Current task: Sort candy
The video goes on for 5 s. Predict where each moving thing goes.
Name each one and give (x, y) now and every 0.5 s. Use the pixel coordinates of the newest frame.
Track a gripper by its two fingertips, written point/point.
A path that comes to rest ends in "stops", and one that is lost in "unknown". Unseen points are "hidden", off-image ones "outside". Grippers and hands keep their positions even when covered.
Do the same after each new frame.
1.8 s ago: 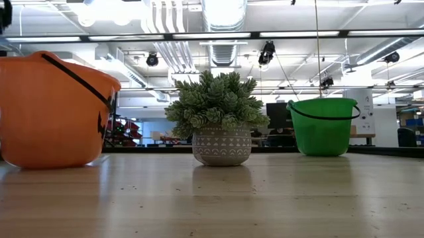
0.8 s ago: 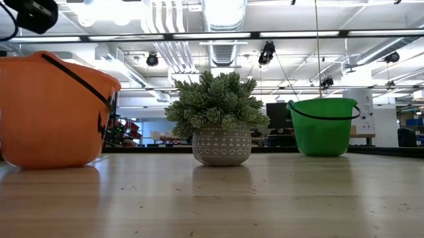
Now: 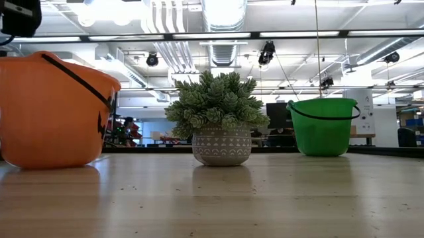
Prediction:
robot's right gripper: outside outside outside outside outside outside outside outside (348, 16)/(335, 31) (346, 34)/(334, 48) (346, 50)/(334, 63)

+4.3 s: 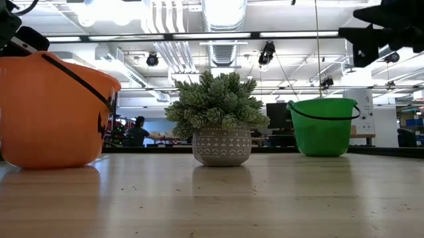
robot's right gripper: (346, 27)/(334, 42) (346, 44)/(334, 57) (347, 54)/(335, 66) (348, 62)/(336, 75) (348, 65)/(336, 77) stops

